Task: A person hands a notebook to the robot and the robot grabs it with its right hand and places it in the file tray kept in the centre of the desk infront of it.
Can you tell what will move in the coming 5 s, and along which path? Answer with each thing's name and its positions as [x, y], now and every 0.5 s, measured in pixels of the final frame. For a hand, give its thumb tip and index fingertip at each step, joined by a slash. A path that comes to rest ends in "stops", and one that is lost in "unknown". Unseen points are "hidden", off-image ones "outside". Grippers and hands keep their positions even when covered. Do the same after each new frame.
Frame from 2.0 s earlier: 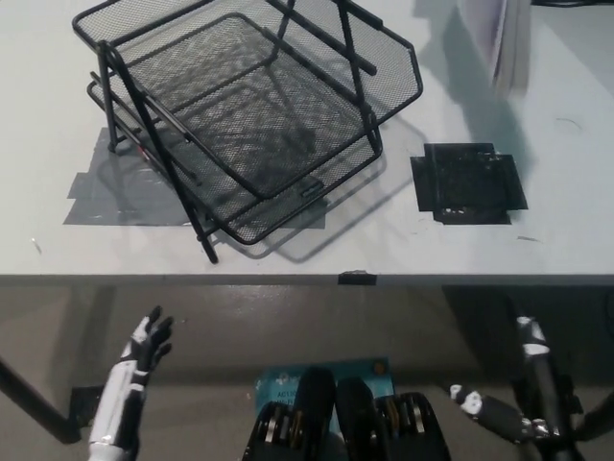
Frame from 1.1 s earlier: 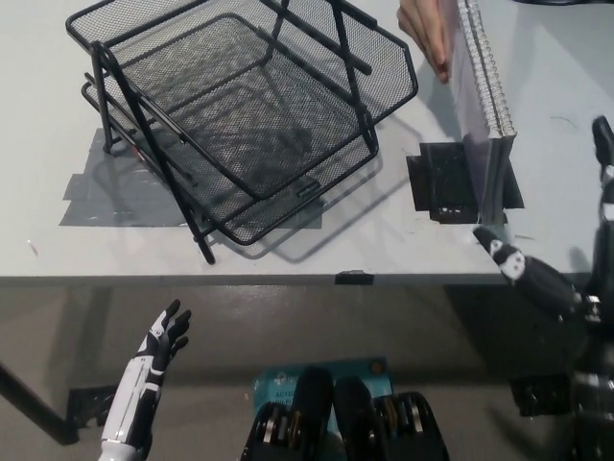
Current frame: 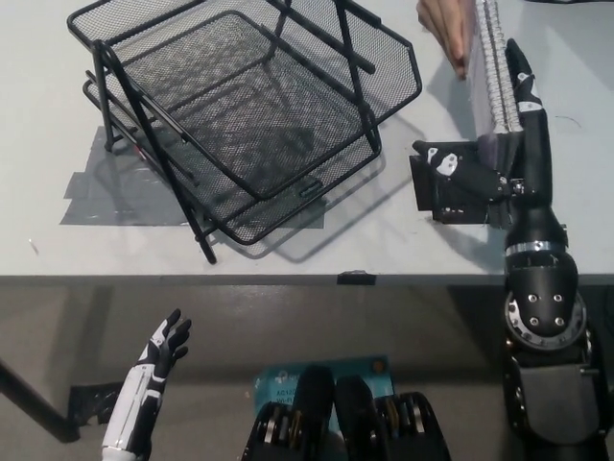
purple spiral notebook with brown back: [492, 91] [485, 91] [478, 104] [477, 117] [532, 77] [590, 53] [537, 34] [513, 10] [469, 6] [402, 5] [335, 47]
left robot hand: [167, 320]/[178, 309] [165, 321]/[177, 310] [163, 319]/[176, 308] [162, 314]/[176, 303] [156, 314]/[169, 303] [152, 314]/[163, 303] [152, 314]/[163, 303] [155, 315]/[167, 304] stops
right robot hand: [415, 145]/[511, 40] [445, 126]/[516, 65] [446, 120]/[523, 77] [474, 92]/[547, 82] [583, 37]/[612, 53] outside [578, 0]/[612, 0] outside [422, 0]/[475, 0] [359, 0]/[397, 0] [319, 61]/[341, 56]
human hand: [475, 31]/[462, 78] [458, 34]/[440, 82] [443, 37]/[426, 84] [431, 46]/[393, 103] [453, 14]/[432, 34] outside outside outside outside outside outside

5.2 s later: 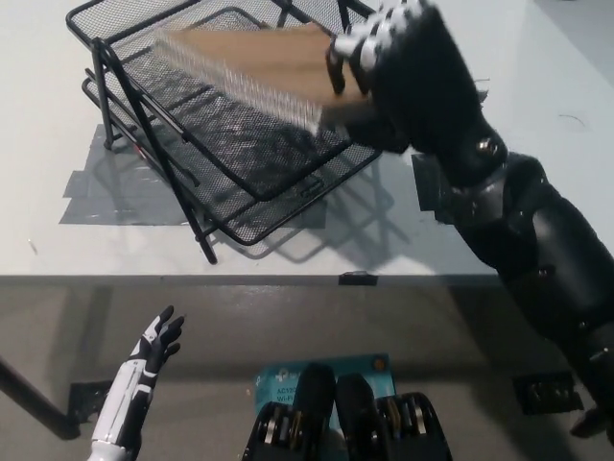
purple spiral notebook with brown back: [312, 75] [326, 105] [328, 111] [286, 92] [270, 81] [273, 65] [262, 51] [253, 39] [251, 30] [247, 36] [248, 37]
black mesh sliding file tray: [245, 75] [245, 75] [241, 73] [224, 62] [214, 52] [215, 51] stops
left robot hand: [159, 317]/[172, 306] [160, 317]/[173, 307] [162, 318]/[174, 307] [163, 317]/[176, 306] [164, 316]/[177, 305] [167, 314]/[179, 304] [170, 314]/[183, 303] [171, 314]/[184, 303] [172, 314]/[184, 303] [173, 317]/[185, 306] [173, 322]/[185, 311]
right robot hand: [321, 101]/[338, 93] [333, 142]/[342, 135] [330, 151]/[329, 142] [281, 119]/[273, 109] [265, 114]/[253, 108] [268, 97]/[255, 88] [251, 78]/[238, 69] [242, 63]/[228, 52] [246, 54]/[225, 33] [251, 62]/[206, 0] [272, 74]/[244, 0]

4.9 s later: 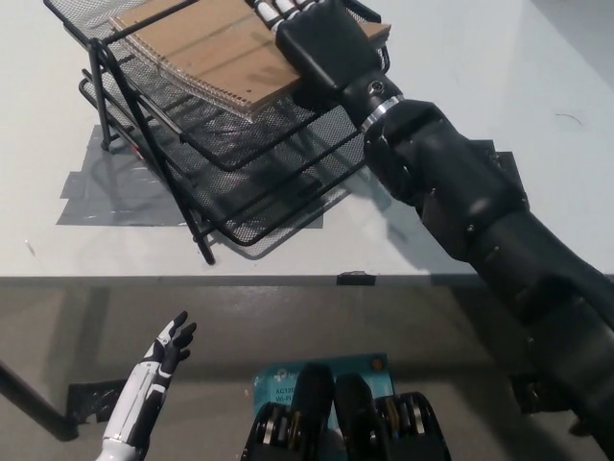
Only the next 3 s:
purple spiral notebook with brown back: [248, 37] [249, 40] [250, 47] [251, 52] stops
left robot hand: [173, 322]/[185, 311] [174, 321]/[186, 310] [175, 313]/[187, 303] [176, 307]/[188, 298] [176, 303]/[189, 293] [177, 302]/[189, 292] [174, 322]/[187, 312]
right robot hand: [269, 71]/[235, 0] [286, 85]/[278, 0] [317, 91]/[315, 1] [338, 103]/[337, 4] [392, 112]/[370, 1] [468, 255]/[447, 125] [455, 405]/[486, 246]

